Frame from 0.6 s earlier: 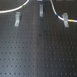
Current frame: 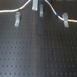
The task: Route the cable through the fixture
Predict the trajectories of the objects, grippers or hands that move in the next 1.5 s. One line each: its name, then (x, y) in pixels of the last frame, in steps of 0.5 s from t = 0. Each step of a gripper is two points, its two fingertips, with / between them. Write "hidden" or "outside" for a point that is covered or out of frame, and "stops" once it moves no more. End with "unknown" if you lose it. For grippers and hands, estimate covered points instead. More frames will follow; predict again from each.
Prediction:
white cable with colored bands: (38, 8) (38, 9) (38, 9) (38, 10)
robot gripper: outside outside (38, 3)/(38, 1) (37, 5)/(38, 3)

